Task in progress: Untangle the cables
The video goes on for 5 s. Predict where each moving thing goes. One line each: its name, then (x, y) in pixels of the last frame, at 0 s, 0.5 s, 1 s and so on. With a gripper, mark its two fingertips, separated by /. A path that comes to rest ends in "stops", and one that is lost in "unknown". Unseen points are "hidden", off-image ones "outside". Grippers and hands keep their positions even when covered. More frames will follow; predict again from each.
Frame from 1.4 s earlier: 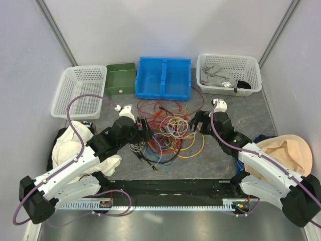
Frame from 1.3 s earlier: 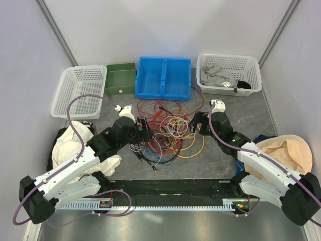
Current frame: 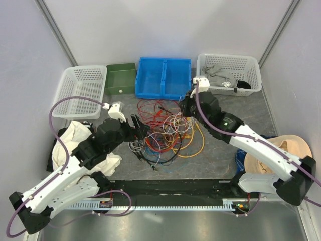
white cable: (176, 123) (177, 120) (178, 118) (179, 115) (169, 111) (161, 109) (162, 105) (159, 110) (172, 107) (185, 104) (183, 107)
thin red wire: (167, 110) (163, 112) (158, 114) stops
robot's left gripper: (134, 128)/(149, 126) (144, 109)/(154, 113) (173, 121)/(181, 132) (170, 123)/(179, 131) (173, 126)/(173, 126) (151, 102)/(151, 102) (152, 87)/(152, 87) (158, 91)/(158, 91) (159, 93)/(159, 93) (130, 108)/(150, 113) (154, 115)/(164, 126)
robot's right gripper: (180, 103)/(180, 103) (179, 87)/(179, 87) (174, 95)/(174, 95) (178, 96)/(178, 96) (182, 99)/(182, 99) (186, 113)/(202, 110) (181, 109)/(193, 104) (165, 109)/(174, 103) (163, 105)/(163, 105) (185, 92)/(185, 92) (182, 93)/(182, 93)

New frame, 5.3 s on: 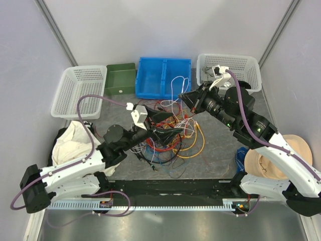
white cable: (181, 109) (180, 110) (171, 101) (163, 94) (168, 102) (171, 100) (166, 82) (160, 70) (161, 76) (163, 80) (163, 76)
robot's left gripper: (174, 114)/(182, 128) (185, 109)/(191, 118) (184, 102)/(184, 102) (173, 75)/(173, 75) (178, 84)/(178, 84) (171, 76)/(171, 76) (174, 64)/(174, 64) (151, 24)/(151, 24) (166, 44)/(166, 44) (163, 51)/(163, 51) (156, 42)/(156, 42)
robot's right gripper: (180, 95)/(180, 95) (179, 96)/(179, 96) (183, 100)/(196, 98) (183, 114)/(195, 110) (169, 109)/(175, 106) (175, 118)/(175, 118) (175, 124)/(175, 124) (181, 137)/(191, 136) (181, 98)/(193, 95) (174, 91)/(176, 90) (186, 120)/(186, 120)

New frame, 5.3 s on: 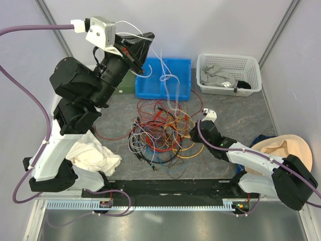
white cable: (161, 72) (159, 66) (158, 77) (161, 99) (164, 114) (165, 116) (165, 106) (147, 83) (147, 80) (142, 97) (156, 113)
robot's left gripper: (153, 33)/(153, 33) (140, 16)/(140, 16) (140, 18)/(140, 18) (162, 45)/(162, 45) (176, 66)/(176, 66) (183, 72)/(183, 72) (168, 58)/(168, 58) (120, 19)/(120, 19) (115, 3)/(115, 3) (135, 20)/(135, 20) (166, 53)/(166, 53)
robot's right gripper: (191, 132)/(191, 132) (197, 137)/(197, 137) (196, 139)/(207, 140) (200, 89)/(211, 88) (179, 84)/(188, 79) (180, 78)/(180, 78) (195, 98)/(195, 98) (199, 131)/(199, 131) (205, 142)/(205, 142) (201, 113)/(214, 115) (180, 89)/(192, 85)

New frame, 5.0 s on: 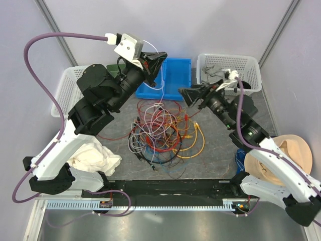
white cable: (156, 113) (156, 116) (163, 110) (178, 100) (179, 114) (176, 120) (174, 122) (173, 124) (172, 126) (172, 124) (160, 117)
robot's left gripper: (166, 53)/(166, 53) (167, 54)/(167, 54) (160, 66)/(161, 67) (132, 102)/(149, 108) (156, 96)/(168, 111) (173, 83)/(184, 100) (178, 82)/(189, 97) (187, 88)/(187, 88) (182, 82)/(189, 90) (185, 85)/(185, 85) (166, 70)/(166, 70)
robot's right gripper: (180, 89)/(192, 85) (158, 98)/(169, 92) (165, 83)/(165, 83) (192, 52)/(192, 52) (187, 68)/(187, 68) (181, 79)/(181, 79) (184, 81)/(184, 81) (184, 82)/(184, 82) (183, 84)/(183, 84) (180, 86)/(191, 83) (187, 104)/(197, 100)

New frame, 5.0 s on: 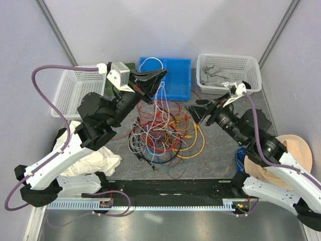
white cable: (159, 116) (164, 122) (164, 119) (159, 114) (150, 111) (158, 115) (157, 116) (158, 105) (148, 106) (149, 106) (151, 103)
robot's left gripper: (166, 70)/(166, 70) (173, 77)/(173, 77) (175, 79)/(175, 79) (163, 63)/(163, 63) (159, 57)/(159, 57) (163, 58)/(163, 58) (167, 61)/(167, 61) (164, 58)/(164, 58) (127, 21)/(127, 21) (128, 4)/(128, 4) (127, 4)/(127, 4)
robot's right gripper: (186, 105)/(196, 100) (171, 104)/(180, 100) (172, 100)/(172, 100) (180, 112)/(180, 112) (179, 108)/(190, 105) (173, 105)/(182, 100) (166, 106)/(168, 105) (169, 116)/(169, 116) (182, 140)/(182, 140) (190, 147)/(190, 147) (191, 146)/(196, 147)

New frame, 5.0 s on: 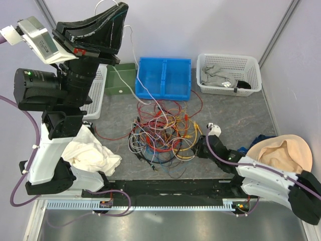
white cable: (150, 102) (160, 117) (168, 118) (166, 124) (171, 125) (187, 126) (186, 126) (184, 129) (183, 128) (177, 127) (173, 110)
robot's left gripper: (125, 3)/(125, 3) (165, 43)/(165, 43) (173, 53)/(173, 53) (181, 63)/(181, 63) (187, 70)/(187, 70) (135, 71)/(153, 76) (170, 82)/(184, 100) (183, 86)/(194, 109) (194, 77)/(207, 97) (202, 83)/(202, 83) (183, 40)/(183, 40)
robot's right gripper: (192, 148)/(195, 148) (194, 106)/(207, 106) (175, 93)/(187, 88) (173, 85)/(183, 76) (175, 75)/(175, 75) (215, 62)/(215, 62) (211, 65)/(211, 65) (201, 73)/(201, 73) (198, 77)/(198, 77) (202, 82)/(203, 81) (199, 92)/(216, 91)

